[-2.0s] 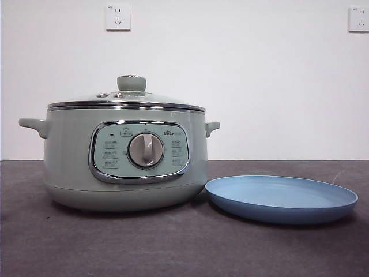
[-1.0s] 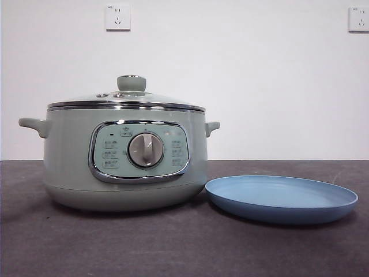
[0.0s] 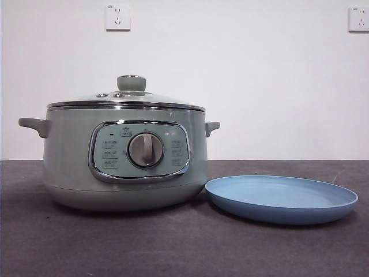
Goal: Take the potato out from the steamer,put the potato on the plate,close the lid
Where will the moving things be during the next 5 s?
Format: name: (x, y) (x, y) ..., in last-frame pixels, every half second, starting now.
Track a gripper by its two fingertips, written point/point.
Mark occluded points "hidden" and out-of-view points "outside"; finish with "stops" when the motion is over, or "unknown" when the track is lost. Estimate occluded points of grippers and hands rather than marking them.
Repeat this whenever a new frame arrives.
left gripper: outside outside outside outside (101, 12)/(136, 0) (111, 42)/(146, 25) (118, 79)/(152, 68) (119, 90)/(151, 82) (121, 88)/(146, 86) (120, 88)/(145, 85) outside

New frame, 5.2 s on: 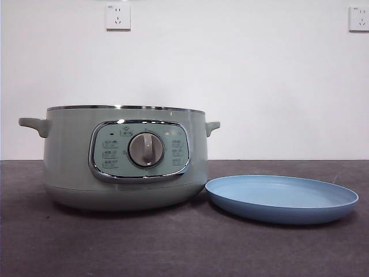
orange-brown potato: hidden hidden hidden hidden hidden (142, 73) hidden hidden (295, 120) (284, 187) (285, 187)
right gripper: outside outside (118, 9)/(161, 37) (107, 105)/(147, 112) (114, 140)/(145, 140) (123, 67)/(155, 62) outside outside (272, 118)/(308, 110) (261, 182)/(296, 179) outside

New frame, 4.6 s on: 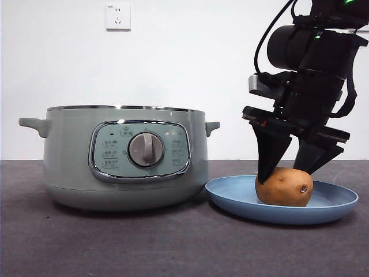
glass lid with knob: hidden hidden (133, 19) (129, 80) (127, 98) stops
left gripper: outside outside outside (124, 65)/(149, 63) (122, 89)/(147, 86) (118, 86)/(146, 80) outside outside outside outside outside
right gripper: (261, 182)/(296, 179) outside outside (348, 2)/(368, 6) (348, 2)/(368, 6) (349, 3)/(368, 6) (342, 2)/(368, 3) outside outside outside outside

